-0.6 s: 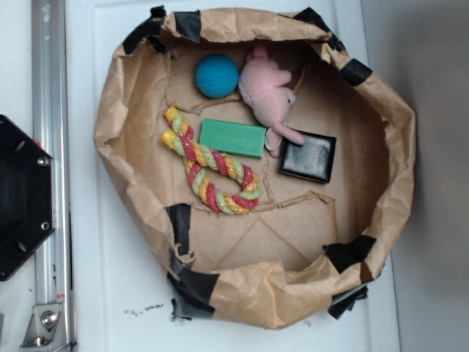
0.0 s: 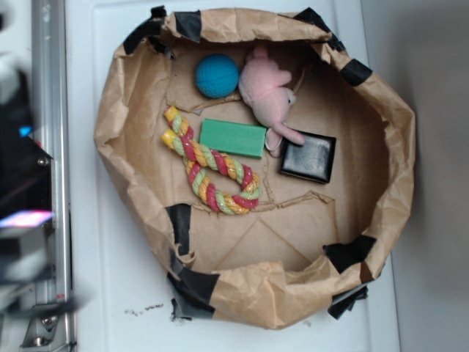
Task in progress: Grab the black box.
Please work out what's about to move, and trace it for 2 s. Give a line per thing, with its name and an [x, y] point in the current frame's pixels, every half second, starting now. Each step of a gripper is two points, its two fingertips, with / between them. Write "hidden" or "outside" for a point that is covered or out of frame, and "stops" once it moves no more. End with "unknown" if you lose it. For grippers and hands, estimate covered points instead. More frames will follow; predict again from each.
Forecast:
black box: [308, 156] [308, 156] [302, 156] [288, 145] [274, 134]
blue ball: [217, 76] [217, 76] hidden hidden [189, 81]
green block: [232, 138] [232, 138] [232, 138] [225, 135] [218, 133]
robot gripper: outside [300, 123]/[292, 167] [306, 133]/[292, 180] [285, 124]/[273, 170] [264, 115]/[253, 161]

